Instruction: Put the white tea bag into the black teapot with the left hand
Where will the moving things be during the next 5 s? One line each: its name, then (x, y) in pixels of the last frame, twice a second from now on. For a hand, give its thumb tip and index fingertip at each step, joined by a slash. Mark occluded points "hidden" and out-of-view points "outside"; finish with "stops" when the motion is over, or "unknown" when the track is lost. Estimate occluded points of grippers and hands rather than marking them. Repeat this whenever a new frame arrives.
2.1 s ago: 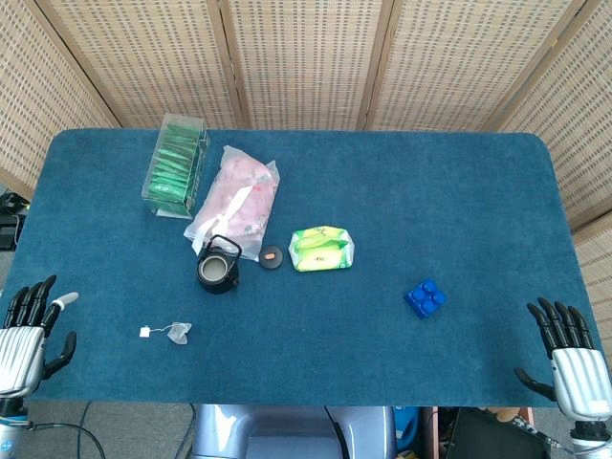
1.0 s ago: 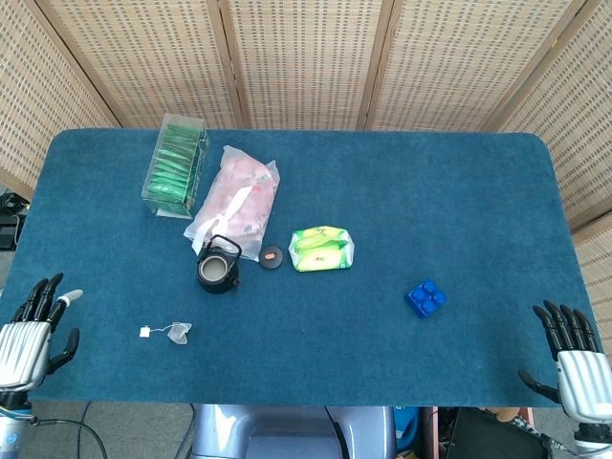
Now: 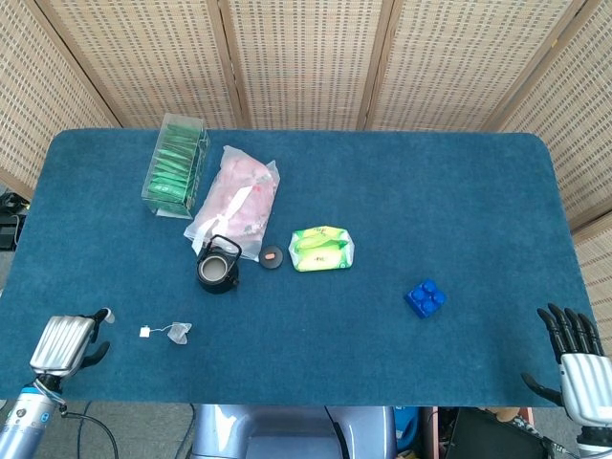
left robot hand: (107, 342)/(112, 320) (116, 348)/(120, 320) (123, 344)/(127, 320) (133, 339)/(136, 320) (140, 338)/(142, 323) (144, 338)/(145, 325) (146, 336)/(146, 326) (146, 333)/(146, 326) (145, 328)/(146, 324) (145, 325)/(148, 322) (144, 309)/(147, 307)
right robot hand: (523, 375)/(539, 310) (526, 376)/(543, 311) (530, 378)/(549, 313) (534, 379)/(555, 315) (538, 382)/(560, 318) (541, 384)/(564, 320) (543, 385)/(566, 321) stops

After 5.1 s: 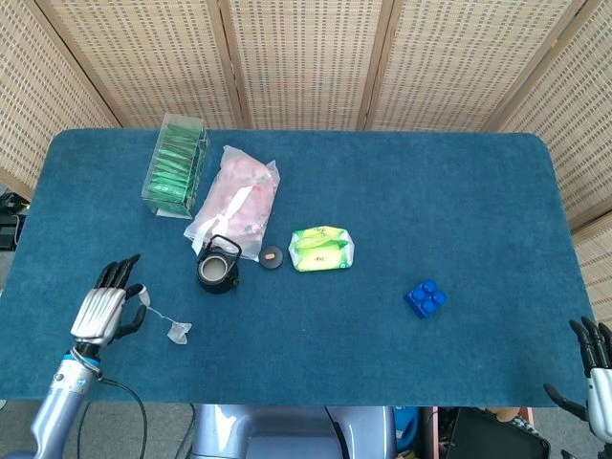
white tea bag: (177, 331) (193, 302) (206, 279) (212, 267) stops
left robot hand: (143, 306)/(147, 304) (165, 282)/(170, 281) (182, 259)/(187, 257) (192, 247)/(197, 244) (187, 263)/(192, 260) (175, 292)/(181, 288) (170, 309)/(182, 284) (164, 306)/(179, 275) (174, 299)/(189, 271) (188, 292)/(204, 267) (194, 296)/(208, 272)

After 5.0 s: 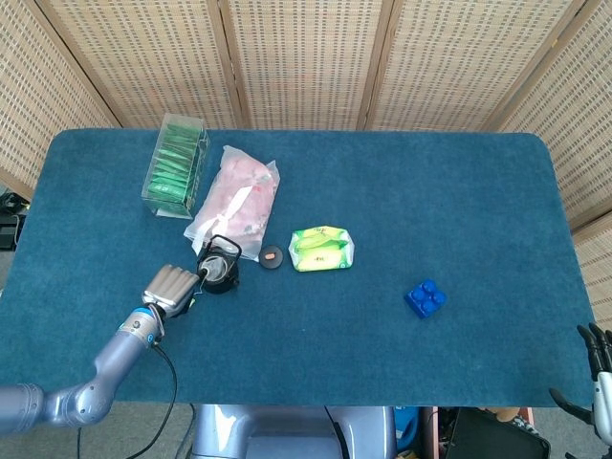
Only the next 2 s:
left robot hand: (194, 296)/(208, 272) (196, 296)/(209, 272) (197, 295)/(211, 270) (196, 294)/(212, 268) (187, 290)/(208, 259)

